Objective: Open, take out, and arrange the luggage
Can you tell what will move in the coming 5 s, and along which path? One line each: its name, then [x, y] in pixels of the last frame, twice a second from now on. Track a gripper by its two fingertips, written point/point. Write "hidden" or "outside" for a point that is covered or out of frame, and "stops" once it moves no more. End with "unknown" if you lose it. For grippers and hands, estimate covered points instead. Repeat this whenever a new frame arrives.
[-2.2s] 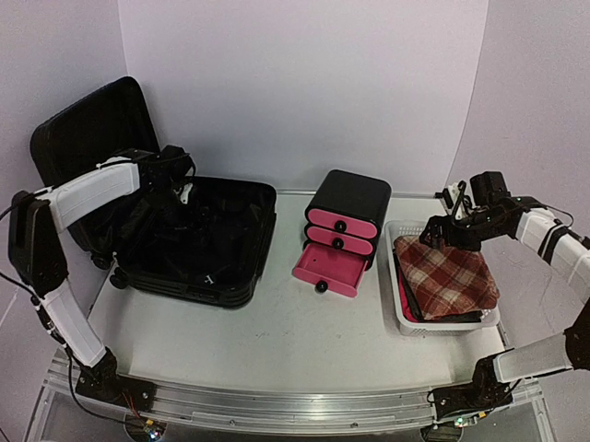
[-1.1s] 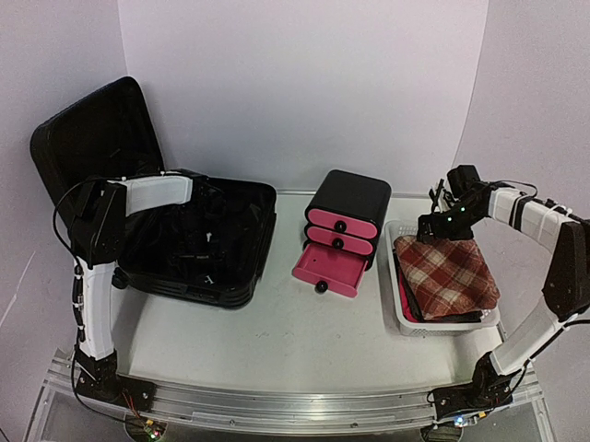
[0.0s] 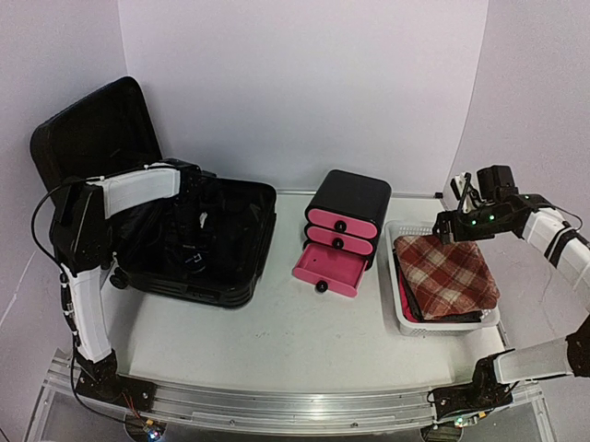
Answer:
round black compact with white letter: [194, 262] [254, 239] [318, 259] [338, 266] [337, 268] [333, 271] [328, 272] hidden hidden hidden hidden
robot's left gripper: [182, 263]/[206, 266] [233, 226]/[258, 228] [312, 259]/[333, 266] [327, 262]/[347, 267] [324, 261]/[347, 267] [311, 262]/[337, 270] [268, 213]/[298, 221] [203, 213]/[236, 220] [187, 219]/[221, 225] [191, 223]/[225, 228] [194, 222]/[228, 227]
robot's right gripper: [434, 231]/[466, 228] [428, 235]/[456, 237] [445, 254]/[472, 263] [442, 259]/[469, 268] [444, 260]/[471, 268] [440, 263]/[467, 271] [404, 231]/[427, 234] [313, 302]/[339, 280] [317, 312]/[341, 288] [322, 307]/[344, 280] [321, 290]/[342, 261]

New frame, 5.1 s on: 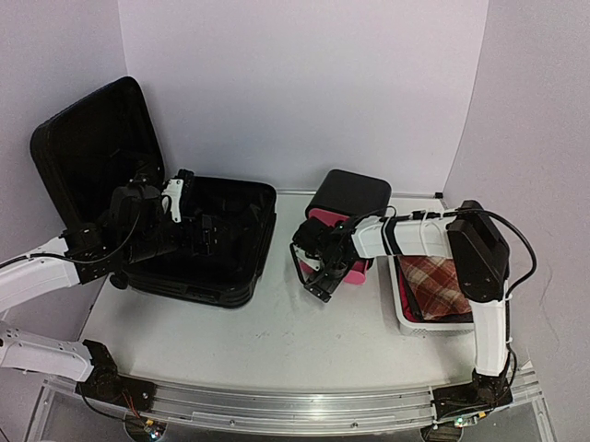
robot's right gripper: [320, 292]/[340, 263] [312, 301]/[333, 274] [311, 307]/[332, 281] [320, 294]/[339, 264] [325, 284]/[341, 254] [317, 299]/[335, 270] [310, 294]/[328, 266] [311, 297]/[329, 268] [315, 294]/[333, 265] [319, 284]/[338, 255] [320, 285]/[338, 256]

